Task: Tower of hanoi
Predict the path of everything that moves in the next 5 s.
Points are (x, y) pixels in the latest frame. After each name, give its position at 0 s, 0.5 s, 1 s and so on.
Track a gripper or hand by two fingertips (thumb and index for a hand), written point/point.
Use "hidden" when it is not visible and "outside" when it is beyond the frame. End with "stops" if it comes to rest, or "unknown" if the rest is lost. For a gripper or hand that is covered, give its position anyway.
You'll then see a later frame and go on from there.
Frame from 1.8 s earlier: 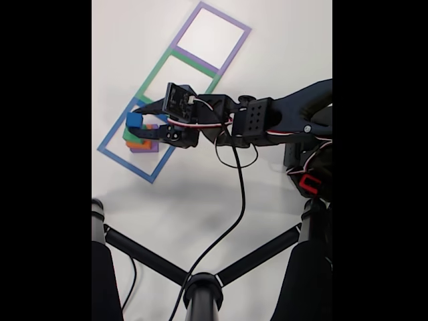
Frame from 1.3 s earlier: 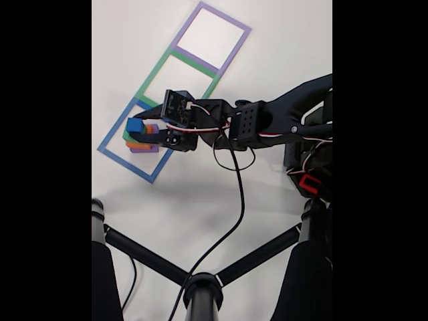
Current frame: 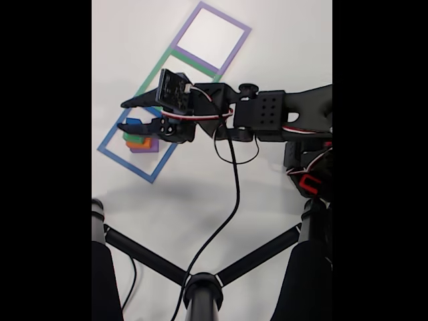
black robot gripper: (122, 105)/(118, 125) (149, 95)/(147, 105) (176, 77)/(174, 87) (196, 79)/(192, 87) (209, 86)/(207, 89) (221, 90)/(219, 91) (228, 95)/(229, 98) (235, 102)/(239, 107) (236, 104)/(241, 109) stops

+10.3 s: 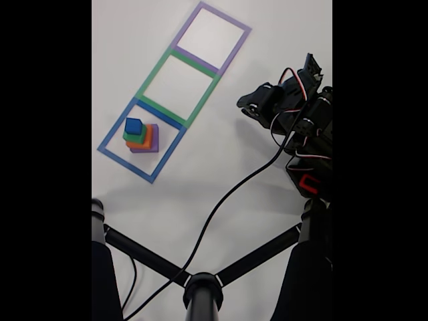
small blue cube: (134, 126) (134, 126) (134, 126) (136, 126) (136, 125) (136, 125) (136, 126) (136, 115) (175, 52) (207, 15) (211, 12)
green block: (135, 133) (135, 133) (135, 133) (137, 132) (138, 132) (138, 131) (139, 130) (138, 119) (176, 59) (207, 23) (211, 20)
orange block: (139, 136) (139, 136) (140, 136) (141, 136) (142, 135) (142, 135) (142, 135) (141, 126) (178, 68) (207, 33) (210, 31)
large purple block: (144, 138) (144, 138) (145, 138) (145, 138) (145, 138) (145, 138) (145, 138) (144, 130) (179, 74) (207, 41) (210, 39)
human hand: outside outside (172, 126)/(121, 115) (158, 138)/(126, 137) (158, 135)/(125, 137) (161, 134)/(123, 135) (164, 132)/(122, 133) (162, 125)/(124, 124) (196, 73)/(164, 65) (223, 44)/(195, 27) (226, 43)/(198, 24)

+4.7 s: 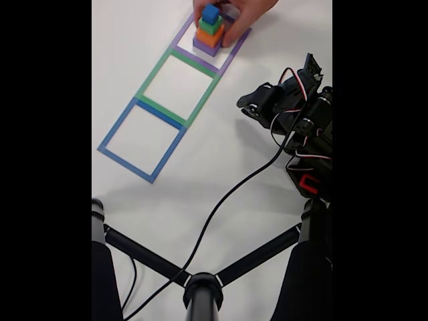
black robot gripper: (237, 104)/(242, 110) (237, 104)/(242, 110) (237, 104)/(242, 110) (237, 104)/(242, 110) (237, 104)/(242, 110) (237, 104)/(242, 110) (237, 104)/(242, 110) (237, 104)/(242, 110) (238, 104)/(242, 110) (238, 98)/(242, 104) (235, 75)/(236, 77)
human hand: (225, 45)/(198, 26) (227, 42)/(199, 23) (290, 21)/(282, 2) outside outside outside outside outside outside outside outside

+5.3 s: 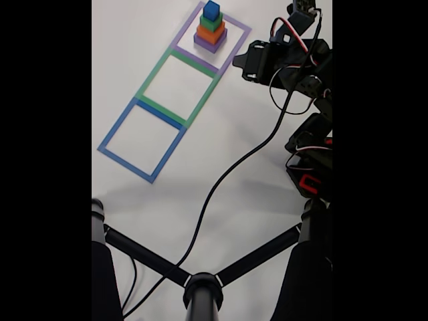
black robot gripper: (234, 62)/(233, 61) (234, 30)/(232, 28) (245, 7)/(243, 6) (258, 3)/(254, 5) (242, 11)/(229, 17) (238, 0)/(203, 14) (238, 0)/(200, 18) (228, 0)/(193, 21) (221, 0)/(188, 23) (217, 1)/(190, 20) (216, 2)/(196, 16)

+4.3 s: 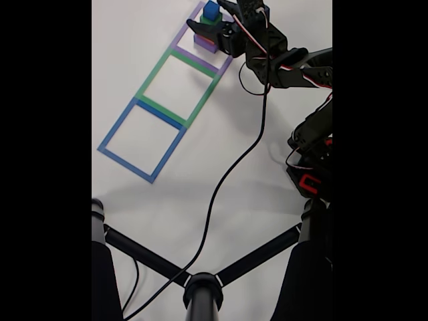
small blue cube: (211, 11) (211, 10) (211, 10) hidden hidden (225, 7) (222, 42) (203, 63) (195, 70) (187, 81) (181, 86)
black robot gripper: (217, 1)/(187, 21) (216, 2)/(193, 18) (216, 2)/(200, 14) (217, 2)/(204, 8) (219, 1)/(206, 2) (230, 6)/(216, 17) (227, 35)/(214, 53) (208, 55)/(194, 70) (199, 63)/(187, 76) (189, 73)/(179, 86) (181, 78)/(172, 92)

